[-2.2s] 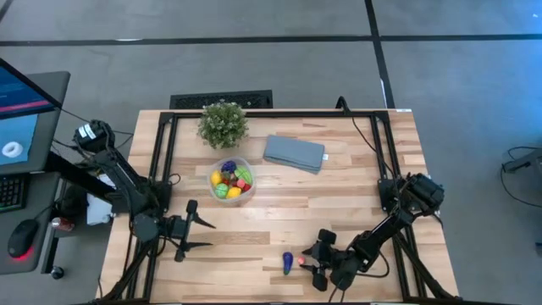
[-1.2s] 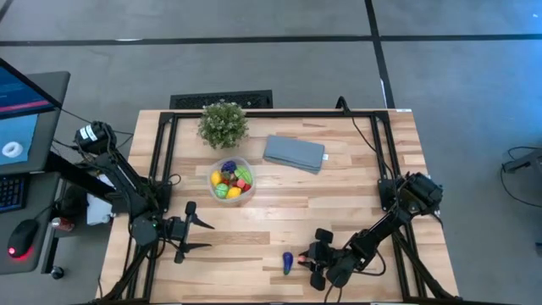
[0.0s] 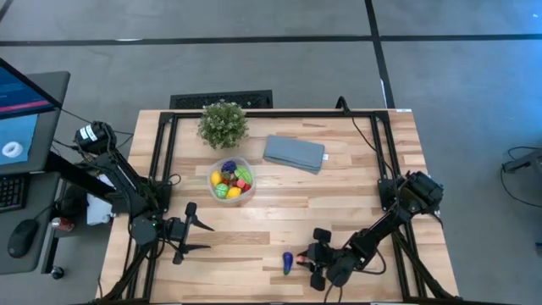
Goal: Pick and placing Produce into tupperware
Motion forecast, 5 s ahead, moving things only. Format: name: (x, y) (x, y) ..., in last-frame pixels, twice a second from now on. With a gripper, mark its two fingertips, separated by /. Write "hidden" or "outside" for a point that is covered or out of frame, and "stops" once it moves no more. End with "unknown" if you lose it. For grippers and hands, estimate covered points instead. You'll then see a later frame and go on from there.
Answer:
small pink toy peach: (301, 259) (296, 258) (291, 245) (277, 220) (266, 199) (245, 188) (229, 183) stops
robot's left gripper: (214, 232)/(211, 246) (214, 233)/(210, 248) (213, 234)/(209, 248) (213, 234)/(209, 249) (213, 235)/(209, 250) (213, 235)/(209, 250) (208, 240)/(203, 255) stops
robot's right gripper: (297, 262)/(298, 255) (294, 263)/(294, 255) (288, 250)/(288, 241) (273, 223)/(273, 215) (263, 202)/(264, 194) (241, 192)/(242, 184) (228, 186)/(228, 178) (228, 188)/(228, 180) (228, 191)/(228, 178) (240, 207)/(238, 194) (262, 229)/(260, 216)

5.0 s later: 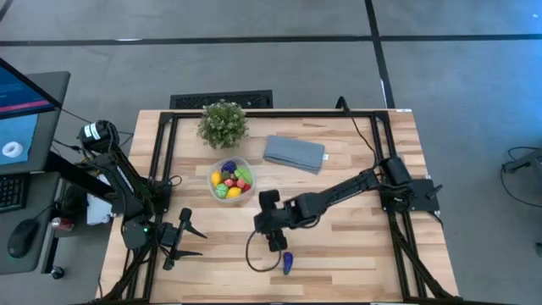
robot's right gripper: (262, 229)/(260, 216) (279, 243)/(277, 229) (293, 256)/(288, 242) (297, 261)/(287, 251) (299, 257)/(288, 250) (297, 258)/(286, 251) (294, 261)/(283, 254) (292, 262)/(281, 255) (290, 265)/(279, 258) stops

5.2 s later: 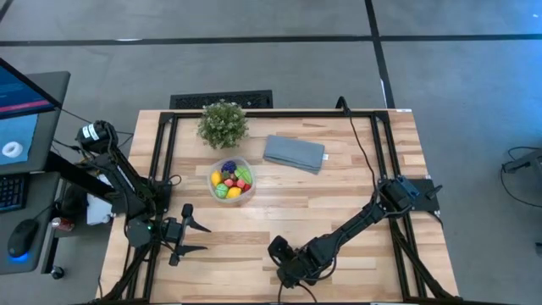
robot's right gripper: (288, 262)/(281, 256) (288, 262)/(281, 256) (288, 261)/(282, 255) (289, 255)/(283, 248) (286, 243)/(281, 236) (277, 220)/(272, 213) (261, 200)/(257, 192) (240, 186)/(237, 178) (229, 179)/(227, 170) (226, 182)/(223, 173) (227, 177)/(225, 168)

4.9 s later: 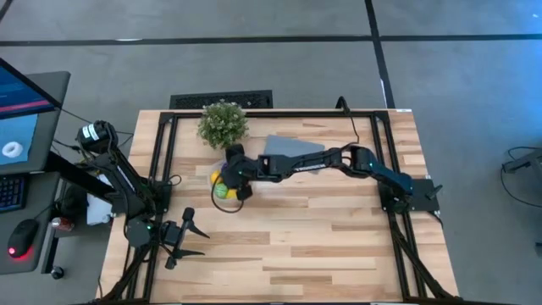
robot's left gripper: (210, 239)/(205, 254) (210, 239)/(205, 254) (210, 237)/(206, 252) (208, 240)/(202, 256) (214, 221)/(212, 237) (219, 177)/(218, 192) (201, 161)/(202, 176) (200, 167)/(200, 183) (201, 170)/(200, 185) (208, 174)/(206, 188) (207, 176)/(206, 190)
robot's right gripper: (227, 177)/(225, 168) (227, 177)/(225, 168) (225, 184)/(222, 172) (230, 193)/(228, 177) (274, 216)/(269, 196) (297, 218)/(288, 198) (321, 182)/(315, 164) (319, 189)/(313, 173) (335, 193)/(330, 178) (337, 195)/(333, 180) (351, 197)/(346, 181)

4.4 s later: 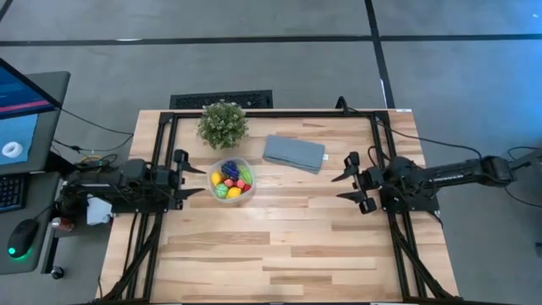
robot's left gripper: (207, 173)/(206, 187) (207, 175)/(206, 190) (209, 179)/(207, 193) (211, 177)/(210, 191) (211, 165)/(211, 178) (212, 166)/(212, 180) (212, 163)/(212, 176) (212, 163)/(212, 176) (213, 169)/(213, 182) stops
robot's right gripper: (336, 196)/(331, 180) (348, 196)/(343, 180) (346, 201)/(342, 186) (345, 199)/(341, 184) (340, 185)/(339, 171) (339, 190)/(337, 176) stops

